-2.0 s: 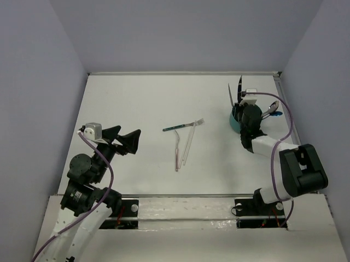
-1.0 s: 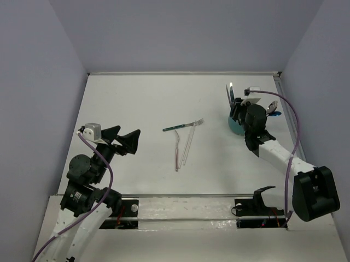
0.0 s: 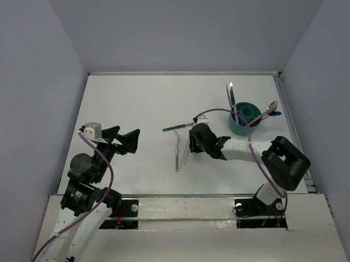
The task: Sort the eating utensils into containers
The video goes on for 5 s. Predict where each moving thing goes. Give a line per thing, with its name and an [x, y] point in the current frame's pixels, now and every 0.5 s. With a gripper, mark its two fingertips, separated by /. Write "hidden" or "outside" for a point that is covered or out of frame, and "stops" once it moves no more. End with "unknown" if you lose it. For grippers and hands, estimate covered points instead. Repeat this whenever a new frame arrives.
white chopstick: [190, 144] [190, 144] [190, 144] [190, 144] [195, 144] [199, 144] [201, 142] [205, 141] [239, 107] [262, 86] [254, 97]
right gripper: [190, 139]/[196, 140] [190, 140]/[195, 141] [189, 139]/[194, 140] [190, 139]/[193, 139] [194, 140]/[197, 140] [197, 139]/[200, 139] [197, 133]/[200, 133] [201, 130]/[204, 130] [237, 101]/[240, 101] [261, 83]/[264, 84] [255, 94]/[258, 95]

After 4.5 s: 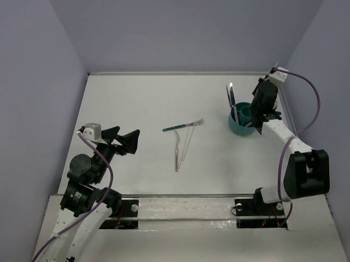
white chopstick: [262, 86] [254, 97] [249, 99] [248, 99] [248, 99] [249, 99] [249, 99] [249, 99] [249, 99] hidden [250, 99]
white chopstick: [189, 141] [189, 141] [189, 141] [189, 141] [189, 141] [194, 141] [196, 141] [225, 109] [248, 89] [258, 89] [254, 98]
right gripper: [261, 83]/[264, 84] [255, 94]/[258, 95] [248, 88]/[261, 92] [206, 107]/[219, 109] [189, 127]/[201, 128] [192, 134]/[195, 134] [194, 134]/[197, 134] [224, 107]/[227, 107] [246, 89]/[249, 90] [253, 87]/[257, 90] [249, 91]/[261, 95]

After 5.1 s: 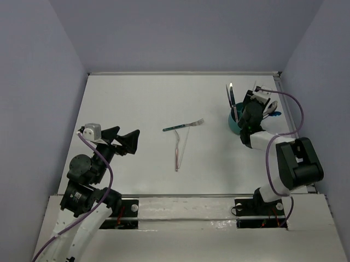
white chopstick: [184, 147] [184, 147] [184, 147] [187, 147] [195, 143] [220, 118] [249, 87] [251, 87] [251, 96] hidden [254, 100]
right gripper: [249, 91]/[261, 96] [218, 108]/[231, 110] [189, 129]/[201, 129] [185, 135]/[190, 135] [192, 131]/[195, 131] [218, 110]/[220, 111] [245, 86]/[248, 88] [246, 88]/[249, 89] [245, 93]/[252, 95] [246, 94]/[278, 104] [250, 116]/[282, 127]

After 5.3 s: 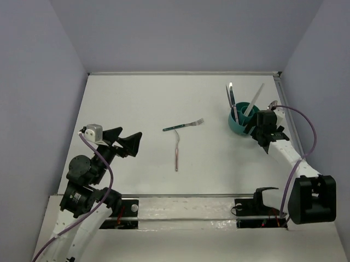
shiny table knife: [234, 103] [233, 104] [232, 107] [233, 113] [243, 122] [253, 120] [259, 116] [266, 112] [265, 106] [264, 103] [263, 102]
white chopstick: [254, 100] [253, 99] [250, 98] [245, 98] [239, 101] [241, 106] [245, 109] [249, 112] [251, 113] [253, 113] [255, 113]
white chopstick: [254, 100] [253, 99] [250, 98] [245, 98] [239, 101] [241, 106] [245, 109] [249, 112] [251, 113] [253, 113] [255, 113]
white chopstick: [254, 100] [253, 99] [251, 98] [246, 98] [240, 101] [241, 106] [246, 109] [249, 112] [251, 113] [253, 113] [255, 113]
pink-handled fork: [177, 151] [177, 151] [177, 151] [177, 151] [177, 151] [177, 151] [177, 151] [177, 151] [177, 151] [181, 147] [202, 122]
slim silver knife: [231, 104] [230, 104] [229, 108] [232, 115] [244, 123] [254, 123] [260, 118] [266, 115] [267, 109] [266, 106] [265, 104]
silver spoon: [262, 114] [262, 112] [261, 109] [255, 103] [242, 97] [235, 101] [233, 107] [231, 113] [233, 117] [235, 119] hidden
blue spoon: hidden hidden hidden [258, 105] [245, 97] [236, 99] [231, 106] [227, 113] [230, 118] [233, 121] hidden
right gripper: [255, 115]/[284, 128] [262, 109]/[289, 124] [265, 111]/[293, 126] [267, 103]/[295, 117] [271, 83]/[300, 99] [246, 88]/[272, 98] [211, 112]/[235, 116] [177, 134]/[199, 133] [169, 140]/[187, 139] [178, 140]/[181, 140] [200, 119]/[204, 119]

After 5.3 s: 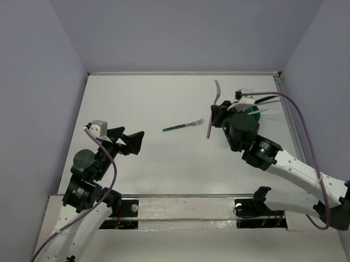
shiny table knife: [262, 101] [262, 101] [262, 100] [262, 100] [256, 98] [250, 97] [248, 97] [252, 97] [256, 97] [259, 99] [261, 99]
white chopstick: [255, 112] [255, 112] [255, 112] [255, 112] [255, 110] [255, 110] [255, 110] [254, 110] [253, 110] hidden [245, 111]
white chopstick: [255, 112] [255, 112] [255, 112] [255, 112] [255, 111] [255, 111] [255, 111] [254, 111] [253, 111] hidden [245, 111]
white chopstick: [255, 112] [255, 112] [255, 112] [255, 112] [255, 112] [255, 112] [255, 112] [254, 112] [253, 111] hidden [246, 111]
pink-handled fork: [214, 109] [273, 98] [283, 97] [269, 103] [265, 104] [266, 104] [267, 104] [265, 107] [262, 117] stops
slim silver knife: [264, 103] [264, 103] [264, 103] [264, 103] [260, 99] [255, 97] [253, 97] [256, 98] [260, 99] [263, 101] [264, 102]
silver spoon: hidden [238, 120] [238, 120] [238, 120] [242, 121] [246, 122] [247, 122] [245, 122] [242, 121] [240, 120] [240, 120]
blue spoon: hidden [235, 122] [235, 122] [235, 122] [241, 125] [245, 126] [247, 126] [244, 126] [241, 125] [238, 124] [237, 123]
right gripper: [212, 108]/[217, 108] [268, 97]/[271, 99] [280, 94]/[283, 97] [269, 99]/[272, 101] [265, 100]/[269, 103] [266, 100]/[270, 102] [267, 100]/[270, 102] [265, 102]/[271, 105] [260, 101]/[271, 107] [229, 104]/[245, 108] [180, 112]/[204, 113]

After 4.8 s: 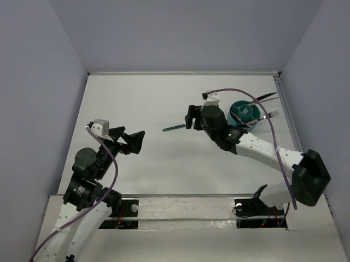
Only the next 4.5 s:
green-handled fork: [184, 126] [184, 126] [184, 125] [183, 122] [182, 118] [190, 126] [221, 100] [266, 94] [267, 98] [261, 103]
right gripper: [190, 107]/[212, 109] [168, 118]/[195, 118] [169, 119]/[193, 121] [174, 120]/[186, 122] [178, 121]/[182, 122] [188, 128]/[191, 128] [218, 104]/[222, 105] [261, 96]/[265, 98] [262, 99]/[265, 101] [257, 103]/[260, 105]

